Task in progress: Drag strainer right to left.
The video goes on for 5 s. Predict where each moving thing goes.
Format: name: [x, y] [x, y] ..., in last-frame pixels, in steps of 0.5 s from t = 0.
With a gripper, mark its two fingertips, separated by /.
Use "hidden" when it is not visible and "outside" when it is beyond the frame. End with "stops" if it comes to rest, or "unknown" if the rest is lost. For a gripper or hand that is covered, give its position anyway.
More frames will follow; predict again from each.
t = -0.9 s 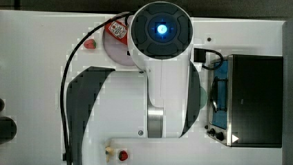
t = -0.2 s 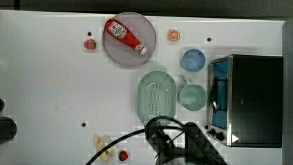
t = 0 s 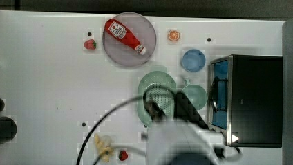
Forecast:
green oval strainer: [157, 98] [157, 98] [157, 98] [153, 98] [148, 99] [134, 100] [116, 100] [99, 101] [84, 98] [77, 96] [66, 95]
gripper: [173, 137]/[154, 110] [161, 126]/[153, 105] [153, 108]/[149, 89] [145, 105]/[143, 87] [135, 109]/[132, 90] [125, 111]/[124, 93] [102, 106]/[101, 88] [89, 111]/[88, 93] [73, 107]/[73, 88] [66, 102]/[67, 84] [55, 102]/[56, 83]

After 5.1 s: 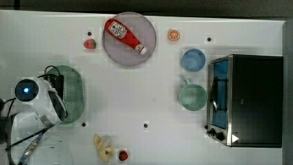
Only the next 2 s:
gripper: [52, 102]/[53, 83] [65, 110]/[62, 91] [95, 78]/[80, 53] [220, 92]/[206, 60] [206, 91]/[189, 64]

